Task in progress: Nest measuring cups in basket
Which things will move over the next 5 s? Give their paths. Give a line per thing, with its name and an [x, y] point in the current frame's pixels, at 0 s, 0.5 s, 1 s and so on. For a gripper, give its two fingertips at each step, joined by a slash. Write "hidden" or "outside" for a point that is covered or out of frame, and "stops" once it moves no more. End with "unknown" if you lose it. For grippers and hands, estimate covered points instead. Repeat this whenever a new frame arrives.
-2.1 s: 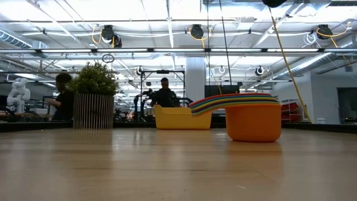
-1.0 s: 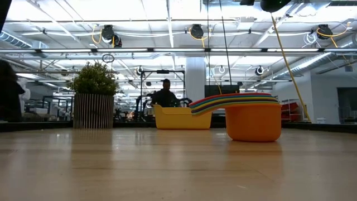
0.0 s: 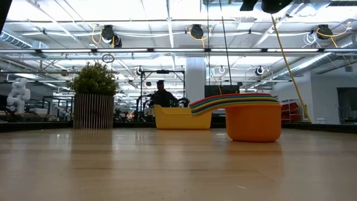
blue measuring cup: hidden hidden hidden [234, 1] [231, 1] [234, 2] [236, 3] [237, 3] [237, 3] [236, 7] [225, 28]
robot's right gripper: outside outside outside outside [235, 5]/[235, 5] [244, 10]/[244, 10] [245, 12]/[245, 12] [245, 12]/[245, 12] [248, 7]/[249, 14] [258, 2]/[260, 18] [256, 1]/[259, 17]

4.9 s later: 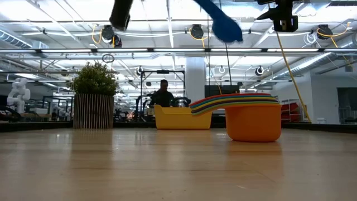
blue measuring cup: [222, 23] [241, 59] [240, 67] [239, 75] [239, 83] [239, 83] [239, 83] [255, 70] [257, 71] [262, 76] [266, 80]
stack of colorful measuring cups: [248, 116] [248, 116] [249, 116] [250, 116] [252, 116] [252, 116] [252, 116] [264, 116] [266, 116] [269, 116] [273, 116]
robot's left gripper: outside [218, 28]/[218, 27] [219, 54]/[220, 51] [208, 90]/[222, 63] [206, 84]/[221, 55] [213, 68]/[220, 54] [214, 79]/[226, 49] [231, 54]/[231, 52] [233, 51]/[234, 50] [237, 57]/[239, 52] [239, 52]/[239, 51]

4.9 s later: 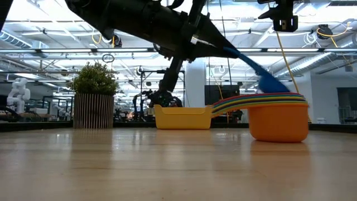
blue measuring cup: [266, 80] [269, 80] [273, 79] [274, 85] [272, 95] [272, 99] stops
robot's left gripper: [238, 56]/[238, 54] [239, 39]/[239, 39] [244, 53]/[245, 51] [236, 79]/[241, 67] [215, 78]/[232, 53] [183, 109]/[206, 86] [178, 125]/[195, 102] [187, 117]/[199, 100] [203, 96]/[208, 90] [204, 115]/[210, 109] [210, 117]/[216, 110]
robot's right gripper: outside/[260, 16] outside/[260, 16] outside/[259, 16] outside/[258, 17] outside/[258, 16] outside/[259, 16] outside/[258, 17] [255, 1]/[258, 17] [249, 3]/[251, 19] stops

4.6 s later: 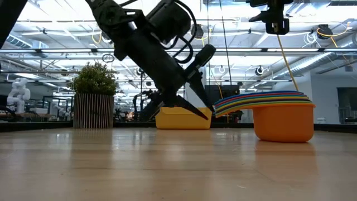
robot's left gripper: [208, 117]/[214, 111] [211, 116]/[217, 110] [212, 117]/[218, 110] [212, 117]/[219, 109] [217, 100]/[221, 90] [227, 90]/[233, 78] [229, 96]/[236, 85] [245, 120]/[252, 109] [237, 128]/[244, 118] [232, 129]/[239, 119] [230, 130]/[237, 121]
robot's right gripper: [248, 3]/[251, 19] [249, 3]/[251, 19] [249, 3]/[251, 19] outside/[256, 15] outside/[264, 13] stops

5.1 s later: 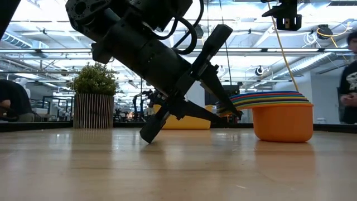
blue measuring cup: [272, 99] [272, 99] [272, 99] [272, 99] [272, 99] [273, 99] [275, 99] [278, 98] [279, 99] [284, 97] [289, 95]
stack of colorful measuring cups: [277, 116] [277, 116] [277, 116] [277, 116] [278, 116] [278, 116] [280, 116] [283, 116] [284, 116] [289, 114] [295, 113]
robot's left gripper: [230, 130]/[237, 121] [232, 106]/[238, 96] [224, 112]/[242, 82] [203, 132]/[221, 103] [206, 128]/[226, 93] [209, 132]/[227, 98] [218, 129]/[232, 92] [223, 133]/[240, 99] [225, 132]/[242, 98] [241, 128]/[252, 92] [244, 121]/[250, 101]

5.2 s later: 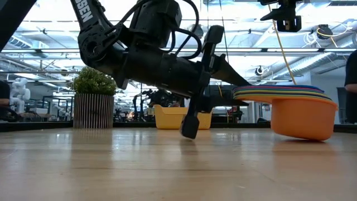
blue measuring cup: [291, 94] [292, 92] [278, 86] [258, 79] [229, 67] [203, 62] [197, 80] [198, 88] [197, 94] [187, 95] [192, 98]
stack of colorful measuring cups: [297, 112] [297, 111] [280, 103] [255, 91] [227, 76] [202, 68] [194, 86] [195, 94] [194, 100] [184, 100] [189, 104]
robot's left gripper: [244, 118]/[249, 104] [246, 108]/[249, 96] [245, 102]/[248, 91] [233, 72]/[235, 64] [209, 47]/[210, 41] [187, 50]/[188, 45] [184, 73]/[185, 69] [187, 83]/[189, 79] [184, 80]/[186, 76] [175, 83]/[178, 78] [181, 91]/[183, 87]
robot's right gripper: [259, 2]/[262, 18] [262, 4]/[264, 20] [272, 7]/[275, 22] [276, 5]/[279, 20] [272, 7]/[276, 22] [263, 4]/[266, 18] [259, 7]/[263, 21] [259, 7]/[263, 21] [261, 3]/[264, 18] [259, 6]/[263, 21] [256, 3]/[259, 18]

